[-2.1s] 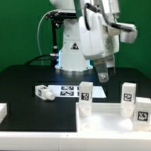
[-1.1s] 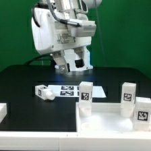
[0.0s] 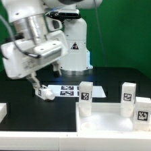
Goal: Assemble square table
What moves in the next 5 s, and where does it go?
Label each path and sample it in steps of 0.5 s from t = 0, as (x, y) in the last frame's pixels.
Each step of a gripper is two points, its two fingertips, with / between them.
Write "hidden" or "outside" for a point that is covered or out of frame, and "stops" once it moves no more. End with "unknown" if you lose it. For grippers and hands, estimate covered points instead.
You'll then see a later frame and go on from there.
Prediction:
white table leg: (45, 92) (45, 92) (45, 92) (45, 92) (45, 92) (45, 92) (44, 92) (44, 92) (45, 92) (49, 91) (49, 92)
gripper: (57, 79)/(43, 88) (51, 76)/(34, 86) (48, 79)/(31, 90) (49, 85)/(32, 95) (48, 87)/(30, 94) (52, 88)/(34, 95) (51, 91)/(34, 99) (49, 93)/(37, 98) (48, 92)/(41, 97) (51, 93)/(43, 97) (54, 92)/(47, 97)

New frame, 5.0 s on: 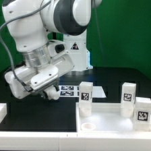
white table leg: (49, 92) (46, 92) (43, 94) (44, 95) (44, 95) (42, 96) (40, 99) stops
gripper: (54, 92)/(47, 97) (50, 92)/(45, 98) (48, 92)/(48, 98) (45, 93)/(49, 97) (43, 93)/(51, 95) (38, 95)/(47, 95) (32, 95)/(48, 94) (28, 93)/(50, 93) (27, 88)/(49, 90) (26, 88)/(48, 90) (26, 93)/(46, 96)

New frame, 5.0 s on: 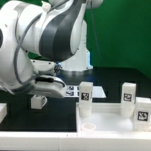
white table leg: (39, 100) (39, 100) (39, 100) (39, 100) (39, 97) (39, 91) (39, 86) (51, 80) (71, 81) (80, 86) (85, 94)
gripper: (26, 93)/(46, 96) (29, 98)/(51, 98) (29, 96)/(51, 96) (29, 99)/(50, 101) (31, 99)/(44, 100) (33, 85)/(43, 85) (33, 83)/(44, 83) (52, 69)/(65, 68) (63, 71)/(76, 72) (80, 76)/(93, 77) (79, 86)/(93, 86)

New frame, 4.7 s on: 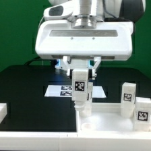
white table leg: (80, 88) (88, 97) (90, 106) (87, 109) (87, 110) (87, 110) (87, 110) (85, 110) (85, 110) (88, 111) (89, 111)
white square tabletop: (114, 118) (114, 118) (114, 118) (112, 118) (112, 118) (112, 118) (112, 118) (111, 118) (111, 118) (112, 118) (113, 118)
gripper: (74, 78)/(87, 79) (82, 88)/(96, 88) (83, 96)/(97, 97) (80, 101)/(94, 102) (76, 101)/(98, 102) (77, 100)/(108, 100) (67, 102)/(98, 101) (75, 102)/(88, 103) (78, 102)/(89, 105) (84, 104)/(89, 108) (83, 103)/(91, 109)

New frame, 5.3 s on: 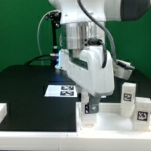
gripper: (81, 102)/(93, 111) (82, 104)/(93, 113) (79, 106)/(104, 112) (78, 105)/(109, 106) (83, 106)/(101, 107) (84, 108)/(97, 110) (89, 107)/(93, 112) (87, 106)/(96, 114) (79, 106)/(104, 112) (75, 107)/(106, 109) (83, 107)/(95, 110)

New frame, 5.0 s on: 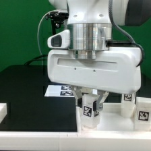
gripper: (83, 107)/(95, 110) (82, 107)/(85, 111) (83, 105)/(87, 112) (78, 105)/(101, 109) (79, 109)/(107, 109) (85, 109)/(97, 110) (90, 110)/(93, 114) (88, 109)/(95, 115) (78, 108)/(102, 113) (75, 110)/(105, 112) (84, 110)/(95, 112)

